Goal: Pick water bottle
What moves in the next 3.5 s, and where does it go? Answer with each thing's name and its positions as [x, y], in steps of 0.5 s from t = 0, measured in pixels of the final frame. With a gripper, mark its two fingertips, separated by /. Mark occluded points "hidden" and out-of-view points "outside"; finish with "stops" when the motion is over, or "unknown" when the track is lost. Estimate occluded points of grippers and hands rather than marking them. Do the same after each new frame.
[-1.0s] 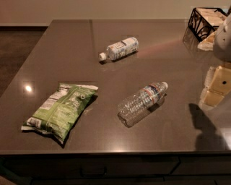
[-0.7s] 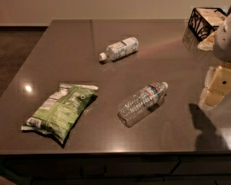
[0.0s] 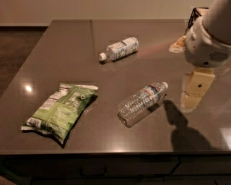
clear plastic water bottle: [142, 100] [142, 100] [142, 100] [142, 100] [143, 101] [142, 95] [141, 84] [140, 76]
robot gripper: [170, 50]/[186, 111] [154, 60]/[174, 116] [137, 69]/[163, 122] [127, 81]/[152, 124] [128, 95]/[141, 118] [129, 88]/[140, 109] [128, 76]/[141, 99] [128, 66]/[141, 92]

